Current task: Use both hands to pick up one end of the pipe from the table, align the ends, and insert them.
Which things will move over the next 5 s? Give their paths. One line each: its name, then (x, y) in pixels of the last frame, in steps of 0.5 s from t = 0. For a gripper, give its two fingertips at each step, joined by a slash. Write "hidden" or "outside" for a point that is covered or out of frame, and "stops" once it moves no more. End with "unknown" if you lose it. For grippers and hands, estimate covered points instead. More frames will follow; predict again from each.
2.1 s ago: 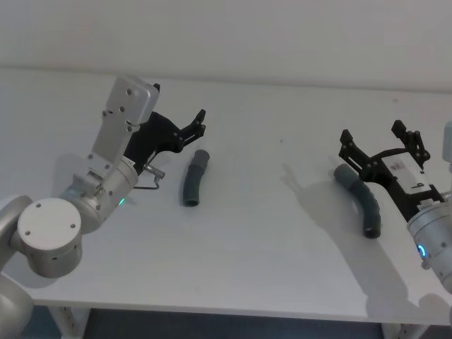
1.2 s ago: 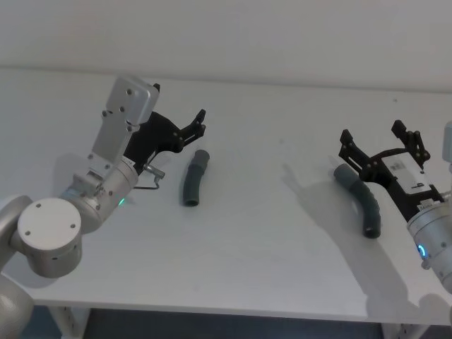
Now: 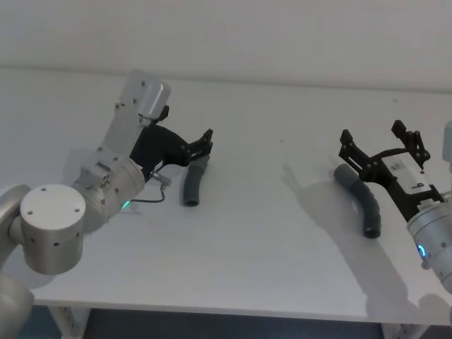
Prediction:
robot's left gripper: (168, 108)/(209, 132) (166, 134)/(207, 154) (163, 148)/(204, 166) (169, 150)/(209, 168) (176, 155)/(215, 172) (182, 156)/(221, 173) (187, 156)/(225, 172) (192, 157)/(225, 171) (195, 159)/(224, 171) (197, 160)/(223, 170) (199, 161)/(221, 170)

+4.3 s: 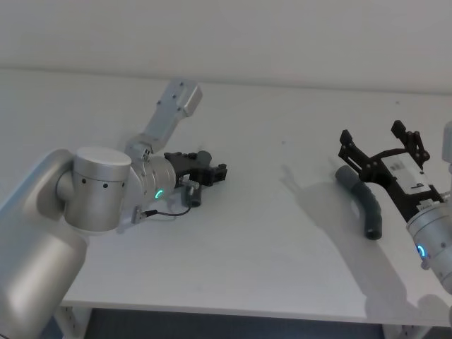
robot's right gripper: (345, 132)/(395, 122) (345, 132)/(395, 122) (346, 134)/(395, 123) (357, 144)/(406, 131) (359, 164)/(407, 149) (352, 177)/(399, 164) (350, 187)/(398, 176) (347, 196)/(394, 185) (345, 201)/(390, 190) (343, 203)/(387, 192) (346, 201)/(381, 193)

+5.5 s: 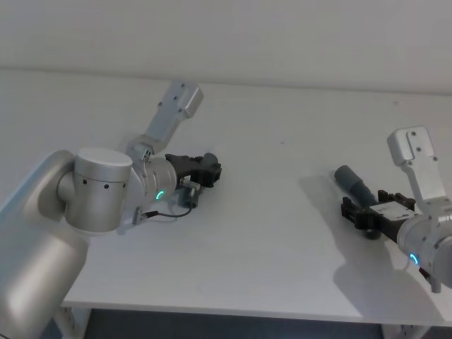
gray pipe with white connector: (199, 177) (199, 177) (199, 177) (199, 177) (199, 177) (199, 175) (200, 167) (202, 150) (206, 139) (211, 141) (218, 148)
gray pipe with wide socket: (364, 200) (364, 200) (364, 200) (364, 200) (363, 200) (364, 196) (365, 182) (367, 160) (365, 148) (358, 155) (352, 168)
robot's left gripper: (203, 163)/(217, 169) (203, 163)/(217, 169) (203, 163)/(217, 169) (203, 163)/(217, 169) (203, 163)/(217, 169) (202, 162)/(217, 168) (203, 152)/(217, 158) (206, 128)/(220, 137) (216, 122)/(228, 133) (224, 126)/(233, 140) (236, 133)/(242, 149)
robot's right gripper: (347, 202)/(379, 194) (350, 201)/(377, 195) (352, 201)/(375, 196) (354, 201)/(373, 197) (357, 201)/(371, 198) (357, 199)/(370, 196) (357, 180)/(371, 177) (360, 156)/(374, 151) (357, 151)/(369, 143) (349, 159)/(359, 148) (342, 176)/(350, 164)

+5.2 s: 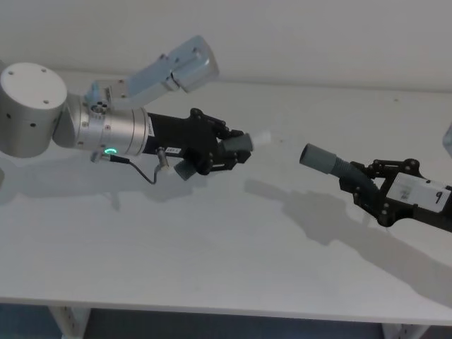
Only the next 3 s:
gray pipe with white connector: (220, 150) (233, 160) (239, 161) (246, 164) (254, 168) (259, 173) (262, 178)
gray pipe with wide socket: (349, 173) (348, 177) (349, 179) (351, 177) (352, 173) (357, 172) (360, 175)
robot's left gripper: (242, 139)/(247, 155) (256, 150)/(260, 167) (263, 152)/(267, 169) (269, 155)/(273, 172) (278, 159)/(281, 176) (283, 164)/(285, 181) (285, 172)/(287, 189)
robot's right gripper: (341, 180)/(349, 167) (341, 185)/(348, 172) (341, 187)/(349, 174) (343, 185)/(351, 172) (344, 181)/(352, 168) (349, 181)/(356, 167) (353, 184)/(360, 170)

